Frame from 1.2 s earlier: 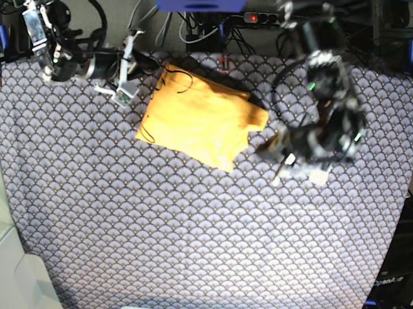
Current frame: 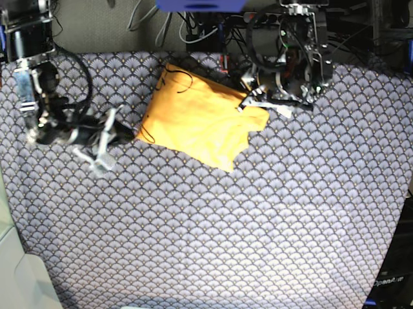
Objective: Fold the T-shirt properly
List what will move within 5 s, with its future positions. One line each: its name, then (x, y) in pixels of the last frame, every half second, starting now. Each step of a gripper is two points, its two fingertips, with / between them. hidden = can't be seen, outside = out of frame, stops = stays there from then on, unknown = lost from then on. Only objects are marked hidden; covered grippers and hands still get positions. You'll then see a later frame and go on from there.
yellow T-shirt: (199, 117) (197, 128) (194, 136) stops
robot's left gripper: (232, 81)/(231, 81) (216, 113)/(216, 113) (225, 144)/(224, 144) (238, 131)/(238, 131) (239, 150)/(239, 150) (225, 154)/(225, 154) (254, 151)/(254, 151) (300, 47)/(299, 47) (308, 28)/(308, 28) stops
robot's right gripper: (137, 135)/(136, 136) (149, 113)/(148, 114) (155, 93)/(154, 94) (121, 118)/(119, 120) (147, 119)/(146, 120) (164, 101)/(163, 102) (123, 107)/(122, 108) (136, 121)/(135, 123) (192, 106)/(191, 107) (187, 99)/(186, 100) (216, 135)/(215, 137)

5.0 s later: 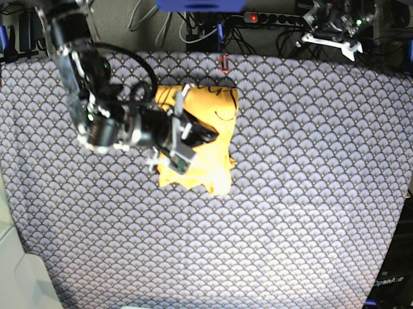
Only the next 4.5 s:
robot's left gripper: (308, 27)/(308, 27) (305, 22)/(305, 22) (305, 19)/(305, 19) (305, 21)/(305, 21) (306, 22)/(306, 22) (306, 16)/(306, 16) (312, 15)/(311, 15) outside (287, 1)/(287, 1) (262, 8)/(262, 8)
robot's right gripper: (216, 135)/(215, 137) (226, 144)/(225, 146) (227, 148)/(226, 149) (227, 142)/(227, 144) (226, 111)/(225, 112) (215, 97)/(214, 99) (169, 75)/(168, 77) (104, 30)/(102, 31) outside (89, 20)/(87, 20)

